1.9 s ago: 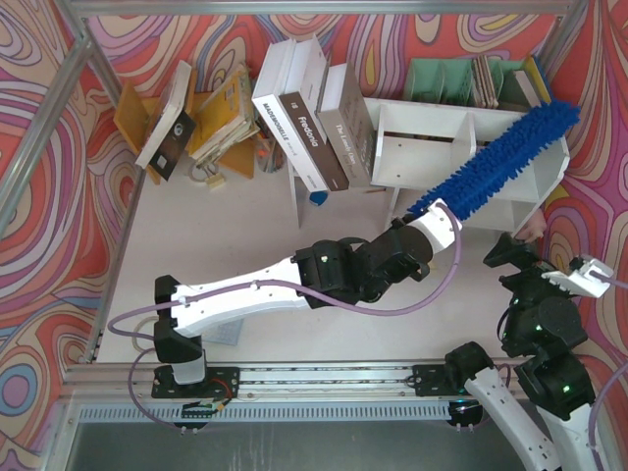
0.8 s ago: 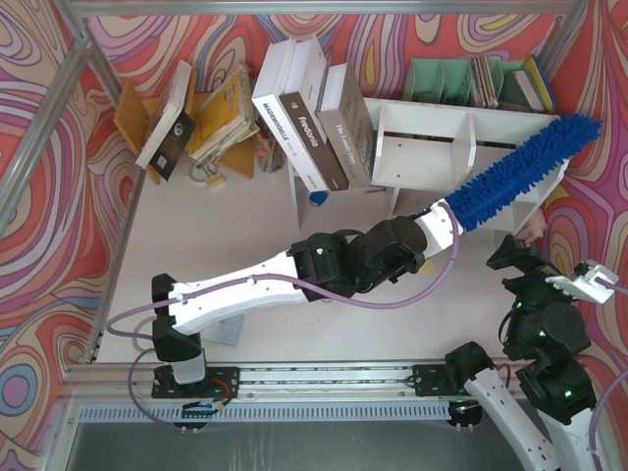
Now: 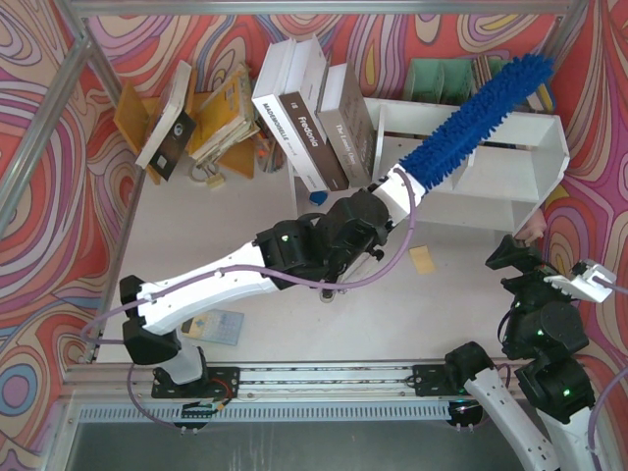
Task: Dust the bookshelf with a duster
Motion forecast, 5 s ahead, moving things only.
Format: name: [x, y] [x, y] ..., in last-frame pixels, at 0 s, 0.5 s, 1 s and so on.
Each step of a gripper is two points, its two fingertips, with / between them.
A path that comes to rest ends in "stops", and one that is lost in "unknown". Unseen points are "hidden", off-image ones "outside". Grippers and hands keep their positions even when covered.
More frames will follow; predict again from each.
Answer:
blue microfiber duster: [457, 132] [474, 148] [468, 171] [449, 185] [400, 189] [384, 219] [380, 227] [400, 235] [381, 232] [386, 231] [405, 226]
robot's left gripper: [376, 208]/[385, 216] [399, 221]/[407, 229] [409, 253]/[417, 263] [372, 268]/[382, 276] [345, 286]/[356, 291] [340, 308]/[352, 312] [338, 314]/[349, 318] [356, 318]/[366, 323] [337, 313]/[348, 318] [342, 309]/[353, 314] [363, 305]/[373, 312]

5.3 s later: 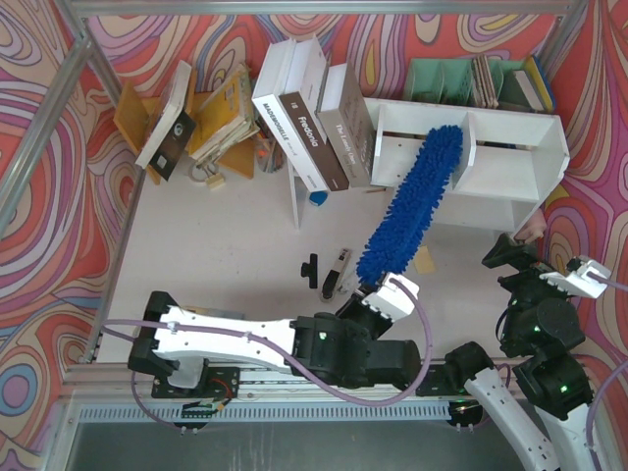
blue microfiber duster: [405, 219] [398, 218] [391, 217] [394, 220] [399, 217] [402, 219] [406, 222] stops
robot's left gripper: [361, 292]/[372, 299] [362, 286]/[373, 293] [356, 280]/[368, 286] [357, 290]/[368, 296] [358, 293]/[370, 299] [358, 299]/[369, 305] [362, 302]/[372, 308] [360, 300]/[372, 307] [361, 301]/[375, 308] [362, 303]/[372, 308] [360, 307]/[370, 312]
robot's right gripper: [506, 235]/[540, 257] [506, 235]/[540, 257] [506, 235]/[540, 257] [506, 235]/[540, 257] [441, 222]/[468, 234] [398, 224]/[413, 241] [390, 224]/[397, 235] [391, 225]/[393, 230] [389, 228]/[391, 233] [389, 229]/[391, 234] [399, 219]/[412, 235]

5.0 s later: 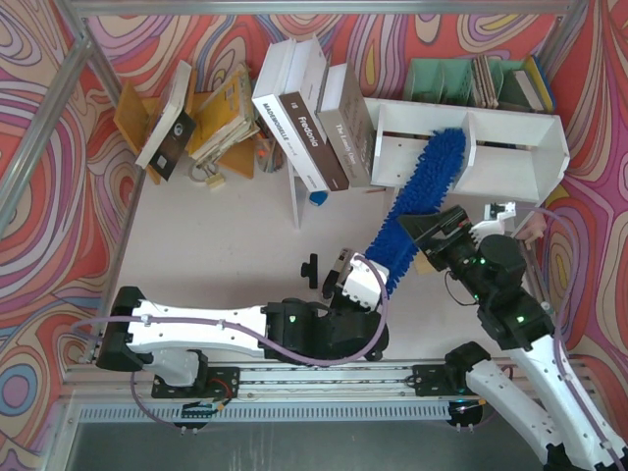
blue microfiber duster: [408, 222] [414, 220] [412, 218] [406, 229] [405, 220] [394, 222] [378, 212] [381, 197] [384, 208] [396, 221] [416, 211]
robot's left gripper: [360, 307]/[370, 313] [358, 308]/[369, 314] [361, 305]/[371, 311] [358, 309]/[368, 315] [359, 300]/[369, 305] [348, 309]/[358, 313] [336, 299]/[347, 302] [342, 285]/[353, 288] [351, 301]/[362, 305] [347, 307]/[358, 312] [361, 300]/[372, 306]
robot's right gripper: [400, 218]/[414, 235] [459, 206]/[490, 215] [487, 202]/[528, 216] [490, 220]/[528, 238] [488, 225]/[525, 243] [488, 225]/[525, 243] [486, 225]/[523, 243] [486, 225]/[523, 243] [486, 225]/[523, 243] [486, 225]/[523, 243] [509, 214]/[547, 234]

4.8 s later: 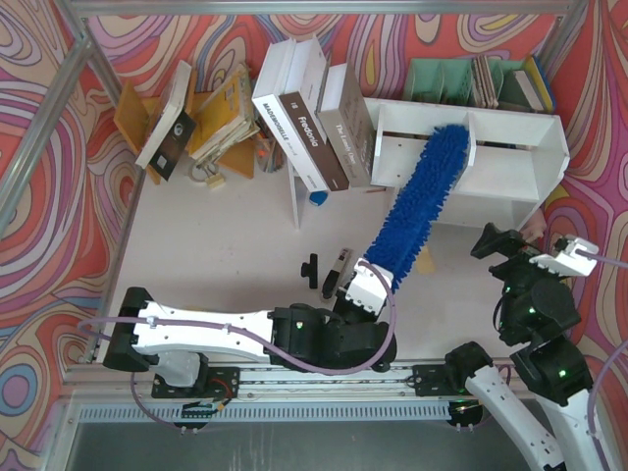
blue microfiber duster: [410, 219] [429, 204] [479, 220] [477, 228] [469, 235] [458, 226] [468, 229] [475, 226] [480, 207] [472, 212] [466, 208]
robot's left gripper: [361, 307]/[371, 313] [369, 295]/[380, 301] [409, 304]/[419, 312] [414, 303]/[423, 311] [409, 308]/[417, 316] [402, 298]/[411, 305] [409, 301]/[418, 308] [419, 298]/[428, 306] [422, 281]/[432, 288] [415, 290]/[424, 297] [408, 282]/[417, 289]
robot's right gripper: [492, 224]/[529, 243] [533, 197]/[572, 218] [562, 184]/[602, 207] [550, 188]/[590, 211] [542, 189]/[582, 211] [543, 193]/[582, 215] [544, 195]/[583, 217] [547, 196]/[585, 219] [545, 196]/[583, 219] stops

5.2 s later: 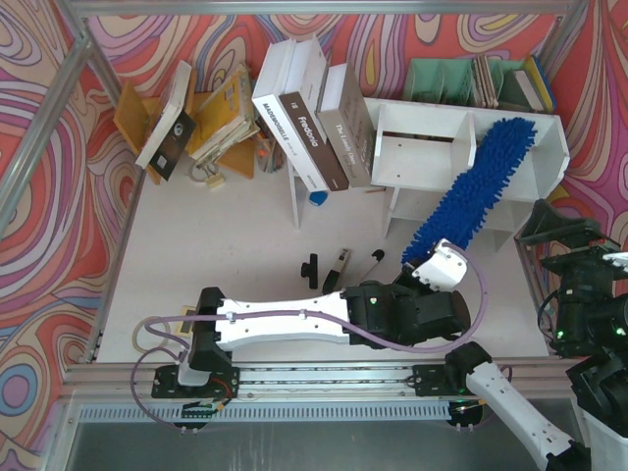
blue microfiber duster: [465, 204] [459, 209] [455, 224] [467, 226] [465, 227] [458, 221] [479, 219] [496, 230] [505, 243] [481, 261] [487, 248]
robot's left gripper: [405, 280]/[415, 287] [403, 289]/[413, 295] [398, 299]/[408, 305] [419, 300]/[428, 308] [405, 299]/[414, 306] [399, 293]/[408, 300] [420, 292]/[429, 300] [428, 295]/[436, 303] [423, 310]/[431, 319] [402, 317]/[408, 326] [407, 298]/[414, 308]

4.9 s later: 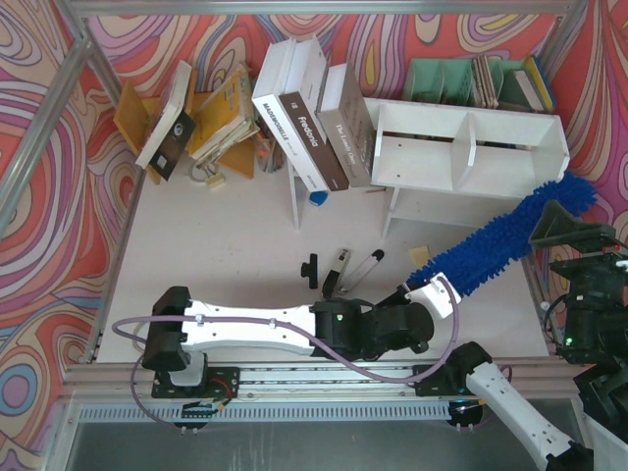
blue microfiber duster: [490, 245] [474, 261] [444, 258] [404, 249] [368, 245] [388, 253] [420, 242] [412, 219] [427, 218] [437, 218] [447, 219]
robot's left gripper: [407, 300]/[414, 310] [396, 309]/[402, 319] [367, 308]/[374, 317] [338, 305]/[345, 313] [309, 303]/[317, 310] [317, 309]/[323, 317] [327, 274]/[331, 284] [327, 236]/[329, 246] [336, 230]/[338, 240] [349, 233]/[350, 243] [350, 235]/[352, 245]
robot's right gripper: [553, 201]/[590, 225] [548, 201]/[585, 225] [542, 202]/[579, 225] [540, 202]/[577, 224] [534, 199]/[571, 222] [531, 197]/[568, 219] [527, 199]/[564, 221] stops

